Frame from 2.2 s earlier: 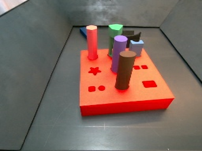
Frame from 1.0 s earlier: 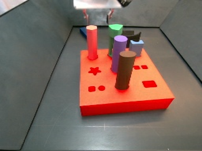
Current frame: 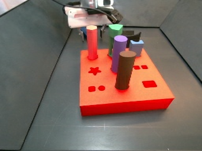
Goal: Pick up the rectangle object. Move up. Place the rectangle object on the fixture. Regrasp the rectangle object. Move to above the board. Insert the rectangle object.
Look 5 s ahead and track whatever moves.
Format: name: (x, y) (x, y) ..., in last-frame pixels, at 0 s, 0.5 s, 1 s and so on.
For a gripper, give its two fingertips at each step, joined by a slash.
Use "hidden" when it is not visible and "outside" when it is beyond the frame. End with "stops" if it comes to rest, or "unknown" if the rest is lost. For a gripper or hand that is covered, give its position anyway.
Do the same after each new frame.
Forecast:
dark blue rectangular block: (88, 34) (92, 35) (91, 36) (91, 35) (91, 26) (91, 17) (91, 6) (95, 1) (104, 1) (115, 0) (123, 2)
gripper: (101, 38)/(85, 41) (97, 40)/(90, 41) (95, 40)/(88, 41) (96, 40)/(89, 41) (96, 31)/(88, 32) (96, 22)/(88, 23) (96, 8)/(87, 9) (98, 0)/(89, 1) outside/(99, 0) outside/(110, 0) (129, 4)/(118, 5)

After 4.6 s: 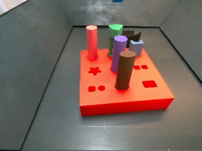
dark blue rectangular block: (117, 0) (124, 2) (125, 5) (126, 9) (126, 13) (126, 25) (125, 35) stops
gripper: outside/(112, 0) (130, 6)/(120, 6) (135, 7)/(125, 7) (135, 6)/(125, 6) (135, 9)/(124, 8) (132, 26)/(123, 25) (138, 31)/(117, 30) (142, 14)/(119, 14) outside outside outside

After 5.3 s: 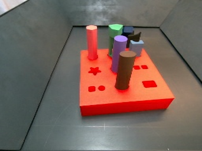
dark blue rectangular block: (125, 35) (125, 35) (125, 35) (125, 35) (125, 35) (125, 35) (126, 35) (127, 25) (127, 13) (122, 1) hidden
gripper: outside outside outside outside outside (140, 14)/(119, 14) (138, 28)/(118, 29) (132, 29)/(123, 29) (131, 11)/(122, 11) outside outside

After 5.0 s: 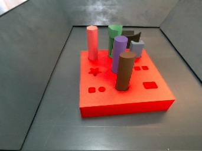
dark blue rectangular block: hidden hidden hidden (101, 5) (100, 5) (116, 6) (130, 7) (141, 8) (152, 9) (157, 14) (161, 24)

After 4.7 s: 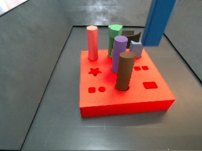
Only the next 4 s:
dark blue rectangular block: (159, 16) (162, 29) (165, 42) (168, 51) (164, 58) (164, 62) (162, 68) (160, 74) (159, 75)
gripper: outside (179, 6)/(159, 6) (178, 33)/(159, 33) (178, 39)/(160, 40) (173, 47)/(157, 47) (173, 48)/(156, 48) (171, 58)/(156, 59) (168, 65)/(153, 66) (167, 67)/(152, 68)

